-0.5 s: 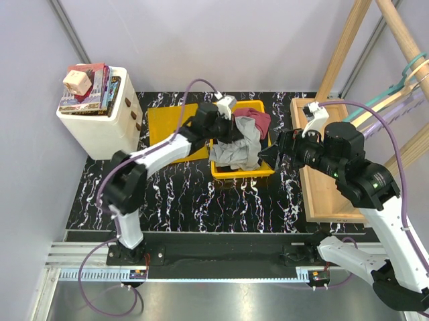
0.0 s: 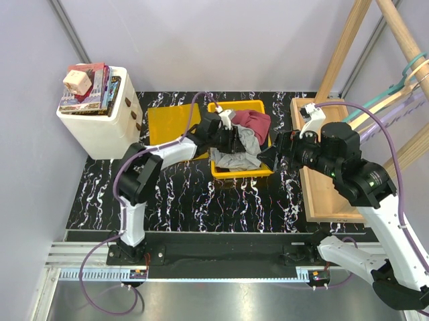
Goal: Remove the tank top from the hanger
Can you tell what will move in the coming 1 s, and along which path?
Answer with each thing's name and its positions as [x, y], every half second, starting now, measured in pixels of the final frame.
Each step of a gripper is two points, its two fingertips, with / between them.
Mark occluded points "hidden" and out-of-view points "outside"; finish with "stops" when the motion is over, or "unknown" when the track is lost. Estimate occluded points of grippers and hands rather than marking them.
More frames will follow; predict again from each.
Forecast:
robot's left gripper: [238, 149]/[244, 149] [221, 137]/[236, 142] [197, 180]/[208, 186]
robot's right gripper: [259, 156]/[280, 151] [259, 156]/[280, 152] [216, 165]/[239, 156]

